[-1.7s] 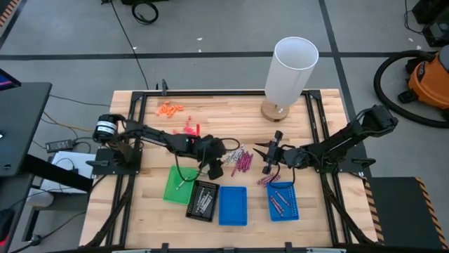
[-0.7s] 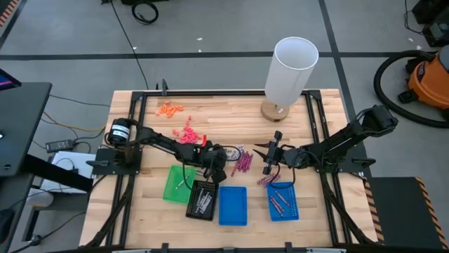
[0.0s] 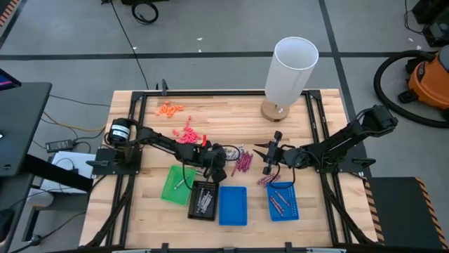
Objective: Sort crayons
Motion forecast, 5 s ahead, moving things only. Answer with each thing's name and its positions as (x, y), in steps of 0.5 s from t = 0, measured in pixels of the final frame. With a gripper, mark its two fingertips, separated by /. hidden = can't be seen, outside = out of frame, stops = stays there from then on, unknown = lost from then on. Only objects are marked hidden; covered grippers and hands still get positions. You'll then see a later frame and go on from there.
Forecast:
white crayon: (229, 157) (227, 158) (225, 160) (214, 174) hidden hidden (187, 188) stops
magenta crayon: (250, 162) (257, 165) (263, 170) stops
robot's left gripper: (220, 160)/(222, 165) (220, 163)/(220, 164) (223, 161)/(223, 162) (210, 178)/(210, 178) (181, 185)/(181, 185) (174, 180)/(176, 182) (182, 170)/(185, 175) (191, 149)/(194, 155) (202, 143)/(205, 149) (203, 138)/(206, 143) (211, 142)/(213, 147)

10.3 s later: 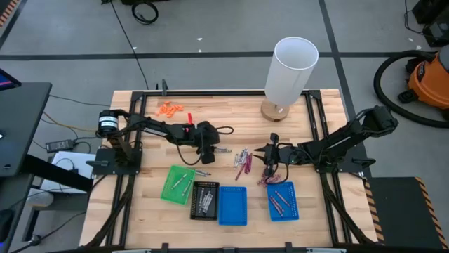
gray crayon: (217, 148) (217, 148) (217, 148) hidden hidden hidden hidden hidden (209, 200) (211, 204) (211, 204)
robot's left gripper: (216, 142)/(217, 147) (217, 144)/(217, 149) (213, 146)/(214, 151) (213, 149)/(213, 149) (212, 143)/(212, 143) (199, 161)/(199, 162) (198, 177)/(198, 177) (198, 198)/(199, 199) (202, 195)/(204, 199) (210, 177)/(211, 184) (215, 148)/(218, 155)

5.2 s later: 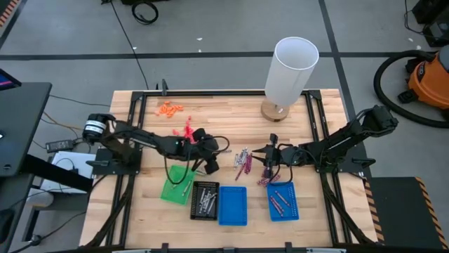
gray crayon: (222, 151) (222, 151) (222, 151) (222, 152) (217, 154) (211, 156) (206, 161) (203, 174) (206, 195) (207, 196) (207, 198)
robot's left gripper: (217, 145)/(220, 152) (220, 144)/(222, 150) (221, 148)/(223, 155) (221, 153)/(221, 156) (219, 153)/(219, 153) (211, 154)/(211, 154) (208, 161)/(208, 161) (203, 181)/(203, 182) (204, 198)/(204, 198) (206, 195)/(206, 195) (204, 190)/(208, 194)
robot's right gripper: (252, 156)/(252, 152) (252, 156)/(253, 152) (252, 158)/(253, 154) (252, 158)/(253, 154) (252, 158)/(253, 154) (252, 158)/(253, 154) (252, 157)/(253, 153) (252, 157)/(253, 153) (249, 151)/(250, 147) (248, 146)/(249, 142) (248, 148)/(249, 143)

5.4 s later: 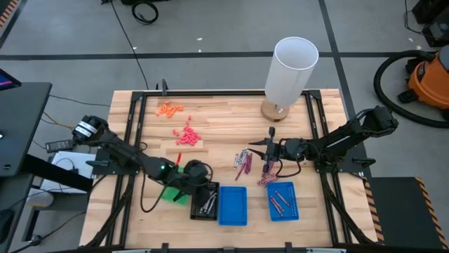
robot's left gripper: (212, 182)/(215, 187) (215, 161)/(219, 167) (216, 149)/(219, 155) (221, 149)/(223, 156) (227, 156)/(228, 163) (210, 160)/(211, 167) (204, 170)/(205, 176) (204, 172)/(203, 179) (208, 170)/(207, 176) (210, 168)/(209, 175) (209, 166)/(208, 173)
robot's right gripper: (248, 148)/(248, 144) (249, 153)/(249, 148) (252, 156)/(252, 152) (254, 154)/(255, 150) (254, 156)/(255, 152) stops

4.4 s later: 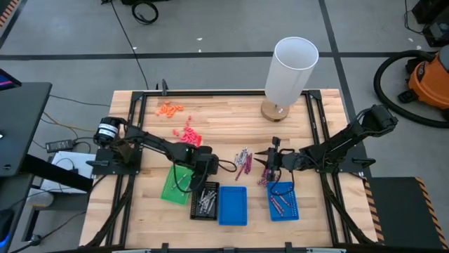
robot's left gripper: (210, 169)/(209, 176) (210, 166)/(208, 173) (208, 167)/(206, 174) (206, 166)/(205, 172) (206, 163)/(205, 166) (205, 165)/(205, 165) (209, 160)/(209, 160) (213, 158)/(213, 158) (213, 172)/(213, 172) (214, 183)/(214, 183) (210, 193)/(211, 194)
robot's right gripper: (254, 158)/(255, 154) (254, 159)/(254, 155) (254, 159)/(255, 155) (254, 159)/(255, 155) (254, 159)/(255, 155) (254, 159)/(255, 155) (254, 159)/(255, 155) (254, 159)/(255, 155) (252, 157)/(253, 153) (252, 148)/(254, 143) (250, 145)/(252, 141)

